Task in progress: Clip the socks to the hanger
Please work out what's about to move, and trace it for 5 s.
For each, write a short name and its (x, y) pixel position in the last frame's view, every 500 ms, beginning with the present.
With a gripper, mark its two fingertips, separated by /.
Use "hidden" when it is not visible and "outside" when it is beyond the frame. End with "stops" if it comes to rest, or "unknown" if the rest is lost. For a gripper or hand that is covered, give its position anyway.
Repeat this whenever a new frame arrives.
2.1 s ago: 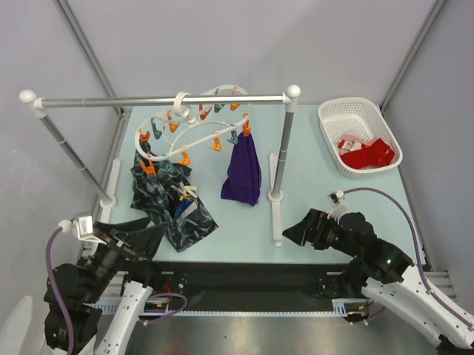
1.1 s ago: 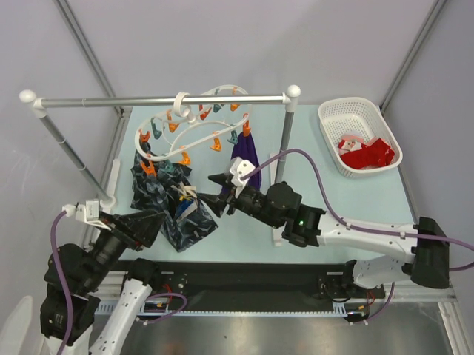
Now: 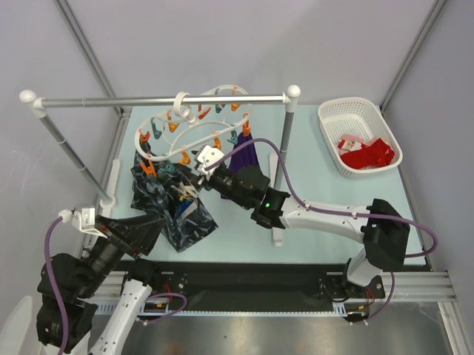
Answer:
white round clip hanger: (193, 124) (193, 124) (193, 124) (193, 124) (193, 124) (193, 124) (193, 124) (196, 118) (202, 110) stops
robot's left gripper: (153, 214)/(164, 217) (122, 216)/(134, 216) (124, 216)/(137, 217) (129, 217)/(141, 218) (134, 217)/(145, 219) (142, 208)/(154, 210) (148, 186)/(158, 181) (138, 165)/(152, 156) (155, 171)/(173, 162) (161, 166)/(176, 150) (171, 164)/(181, 149)
robot's right gripper: (180, 168)/(191, 152) (180, 183)/(190, 169) (168, 183)/(177, 168) (164, 176)/(174, 161) (163, 173)/(169, 164) (165, 174)/(168, 169) (168, 176)/(172, 171) (173, 167)/(177, 162) (179, 161)/(183, 157) (180, 162)/(184, 157) (182, 165)/(186, 160)

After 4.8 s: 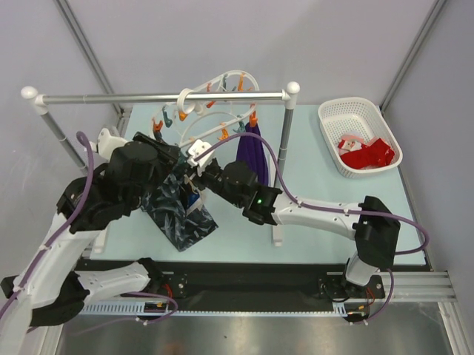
robot's left gripper: (167, 163)/(177, 148) (172, 164)/(182, 148) (174, 163)/(183, 150) (171, 161)/(180, 147) (176, 154)/(180, 147) stops
robot's right gripper: (180, 163)/(184, 159) (184, 164)/(188, 159) (184, 164)/(187, 159) (182, 162)/(186, 158) (183, 161)/(186, 156) (183, 175)/(200, 153) (231, 171)/(251, 156) (326, 154)/(344, 158) (364, 147)/(373, 155) (379, 142)/(387, 149) (382, 147)/(391, 154)

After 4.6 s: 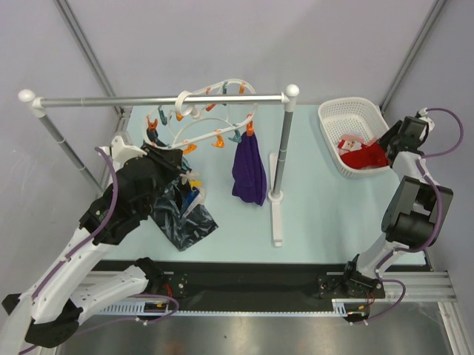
red sock: (363, 156) (363, 155) (363, 155) (358, 150) (328, 168) (271, 224) (229, 209) (212, 197) (209, 194) stops
robot's right gripper: (383, 141)/(391, 148) (380, 148)/(388, 154) (385, 141)/(388, 143) (371, 134)/(371, 134) (349, 143)/(349, 143) (269, 212)/(269, 212) (223, 190)/(223, 190) (205, 177)/(205, 177) (201, 173)/(201, 173) stops

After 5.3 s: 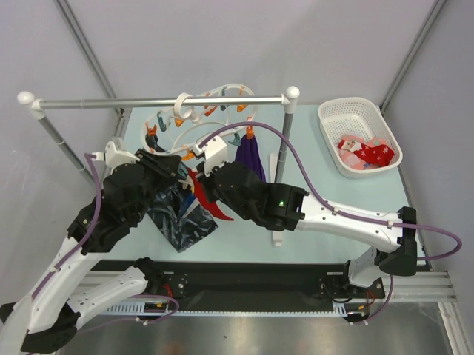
red sock: (207, 196) (205, 198) (205, 198) (204, 198) (199, 205) (194, 205) (190, 196) (185, 188) (180, 183) stops
robot's left gripper: (175, 161)/(178, 157) (175, 161)/(179, 157) (175, 161)/(178, 157) (175, 161)/(179, 157) (176, 161)/(180, 158) (175, 161)/(178, 158) (175, 162)/(178, 158) (167, 172)/(179, 157) (149, 184)/(158, 175) (164, 195)/(171, 192) (162, 205)/(167, 204)
robot's right gripper: (198, 175)/(198, 175) (196, 176)/(196, 176) (196, 177)/(196, 177) (195, 177)/(195, 177) (188, 174)/(188, 174) (184, 173)/(184, 173) (183, 173)/(183, 173) (179, 175)/(185, 170) (198, 185)/(217, 172) (232, 191)/(236, 187) (201, 182)/(206, 176)

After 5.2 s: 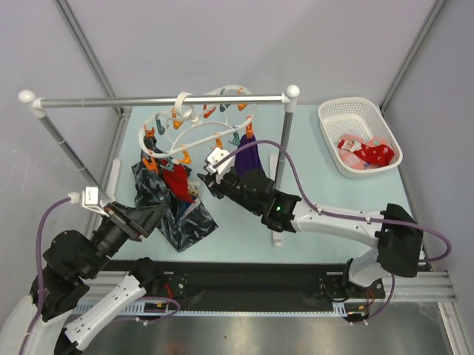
robot's left gripper: (163, 206)/(167, 205) (163, 204)/(168, 203) (162, 204)/(167, 203) (163, 204)/(168, 203) (164, 203)/(169, 203) (163, 195)/(168, 191) (169, 181)/(174, 174) (167, 167)/(176, 157) (166, 169)/(175, 159) (158, 171)/(166, 163) (155, 175)/(163, 168)
robot's right gripper: (198, 174)/(203, 168) (189, 167)/(199, 156) (187, 165)/(193, 156) (185, 168)/(191, 158) (184, 164)/(190, 154) (182, 167)/(184, 163) (182, 168)/(184, 164) (188, 164)/(190, 160) (183, 172)/(196, 156) (202, 178)/(219, 164) (196, 193)/(204, 181)

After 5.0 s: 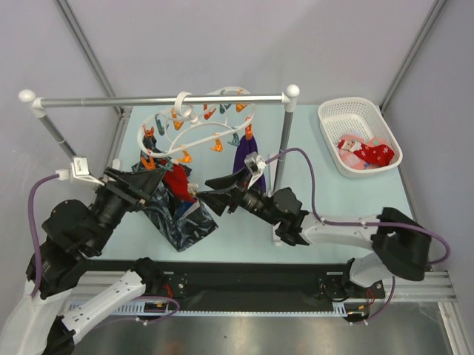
robot's left gripper: (156, 175)/(164, 168) (152, 177)/(159, 170) (153, 177)/(160, 171) (153, 177)/(160, 171) (155, 176)/(162, 170) (156, 176)/(163, 170) (157, 176)/(164, 171) (158, 176)/(165, 171) (169, 175)/(176, 169) (183, 174)/(189, 165) (179, 162)/(186, 150)
robot's right gripper: (197, 192)/(206, 181) (185, 183)/(192, 174) (188, 165)/(197, 159) (186, 157)/(193, 154) (185, 154)/(191, 151) (181, 160)/(185, 156) (177, 167)/(181, 160) (178, 166)/(183, 157) (181, 164)/(184, 158) (184, 163)/(188, 158) (191, 161)/(195, 155)

